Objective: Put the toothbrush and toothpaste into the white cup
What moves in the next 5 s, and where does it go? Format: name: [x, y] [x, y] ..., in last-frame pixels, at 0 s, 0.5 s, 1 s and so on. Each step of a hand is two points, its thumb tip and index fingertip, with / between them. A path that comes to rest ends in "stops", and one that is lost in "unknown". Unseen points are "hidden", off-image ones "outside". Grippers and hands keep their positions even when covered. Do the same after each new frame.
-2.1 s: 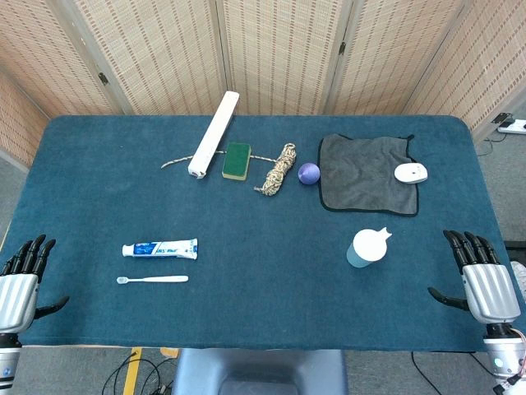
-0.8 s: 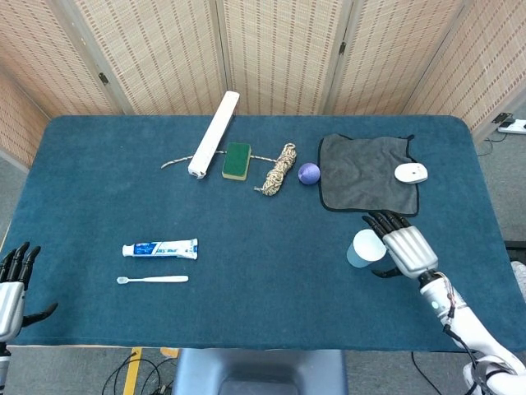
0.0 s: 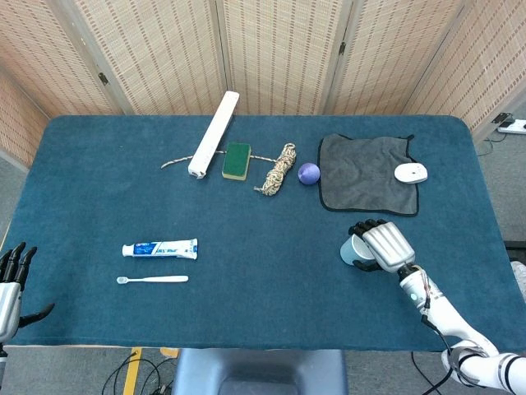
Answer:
white cup: [361, 247] [305, 240] [250, 238] [226, 237] [215, 238] [209, 239] stops
left robot hand: [53, 304]/[36, 248] [49, 304]/[31, 247] [45, 304]/[25, 247] [43, 306]/[21, 249] [42, 306]/[21, 249] [47, 303]/[28, 246] [67, 291]/[55, 234] [100, 282]/[99, 235] [124, 283]/[128, 248] [135, 289]/[142, 259] [139, 286]/[149, 264]
right robot hand: [353, 263]/[349, 232] [303, 254]/[296, 225] [249, 251]/[237, 223] [224, 252]/[208, 224] [216, 255]/[194, 224] [224, 255]/[192, 216] [252, 244]/[226, 198] [320, 245]/[305, 194] [364, 246]/[358, 193] [370, 244]/[367, 192] [375, 243]/[374, 191]

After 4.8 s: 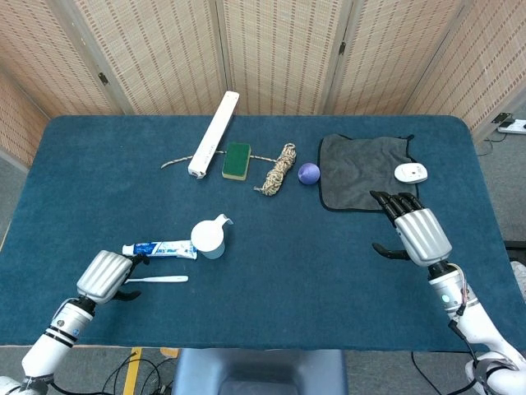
white toothbrush: [153, 280] [153, 280] [153, 280] [154, 281] [162, 292] [164, 297] [164, 297] [160, 298] [157, 296] stops
left robot hand: [141, 292]/[148, 263] [138, 280]/[150, 267] [134, 283]/[145, 272] [139, 288]/[150, 276] [151, 296]/[161, 287] [168, 293]/[179, 285] [173, 291]/[183, 281] [158, 283]/[166, 273] [138, 280]/[146, 269] [150, 281]/[162, 267] [150, 279]/[159, 267]
right robot hand: [372, 244]/[370, 192] [378, 242]/[378, 190] [377, 243]/[378, 191] [381, 244]/[381, 193] [383, 244]/[385, 192] [387, 243]/[391, 191] [388, 243]/[393, 192] [386, 244]/[390, 192] [384, 244]/[387, 192] [385, 244]/[389, 193] [389, 244]/[394, 193]

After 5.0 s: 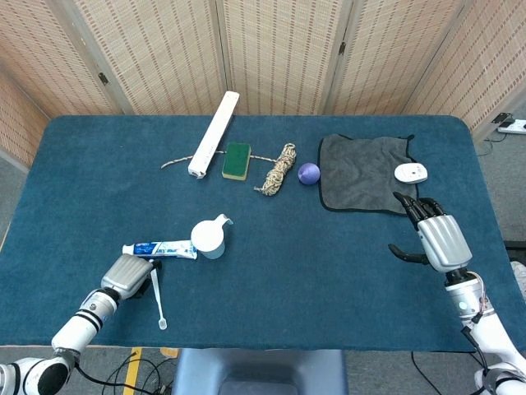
white toothbrush: [157, 295] [155, 291] [156, 292] [156, 292] [156, 292] [156, 292] [156, 291] [156, 284] [147, 267] [166, 243] [197, 227]
left robot hand: [150, 279]/[159, 267] [132, 284]/[141, 274] [129, 294]/[138, 283] [148, 300]/[156, 279] [153, 299]/[159, 281] [155, 295]/[159, 283] [156, 294]/[159, 283] [156, 287]/[158, 277] [154, 270]/[153, 259] [173, 246]/[172, 235] [201, 230]/[199, 219]
right robot hand: [389, 244]/[394, 193] [388, 245]/[392, 193] [387, 245]/[391, 193] [389, 245]/[394, 193] [388, 245]/[392, 193] [389, 245]/[394, 193] [389, 246]/[393, 194] [390, 246]/[395, 194] [393, 244]/[399, 191] [396, 244]/[404, 191] [400, 244]/[409, 190]

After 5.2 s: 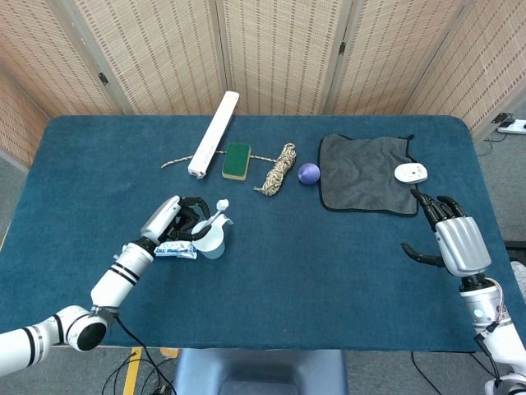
blue and white toothpaste tube: [160, 249] [160, 249] [160, 249] [160, 249] [160, 249] [160, 249] [159, 254] [159, 259] [159, 259] [155, 256] [141, 235]
left robot hand: [210, 226]/[208, 216] [212, 221]/[210, 211] [205, 229]/[206, 216] [184, 235]/[188, 216] [158, 241]/[164, 217] [150, 258]/[159, 228] [153, 267]/[161, 244] [156, 271]/[163, 250] [161, 270]/[169, 252] [161, 265]/[164, 248] [146, 244]/[142, 225]

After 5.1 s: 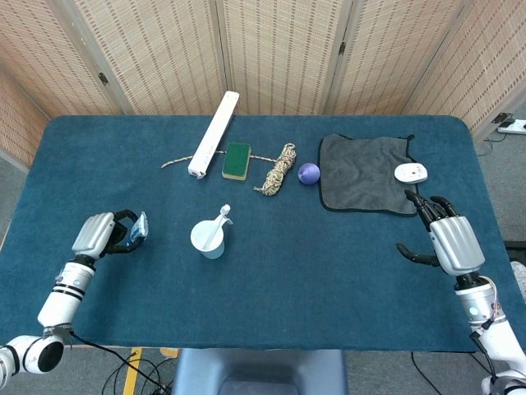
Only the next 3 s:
blue and white toothpaste tube: [138, 230] [146, 218] [170, 220] [192, 223] [202, 223] [199, 229] [197, 233]
left robot hand: [142, 239]/[137, 220] [143, 226]/[134, 201] [167, 229]/[156, 197] [189, 232]/[182, 200] [199, 232]/[194, 203] [196, 237]/[195, 210] [193, 241]/[196, 216]
right robot hand: [397, 244]/[405, 190] [395, 241]/[402, 187] [397, 240]/[405, 186] [406, 242]/[415, 188] [411, 243]/[422, 189] stops

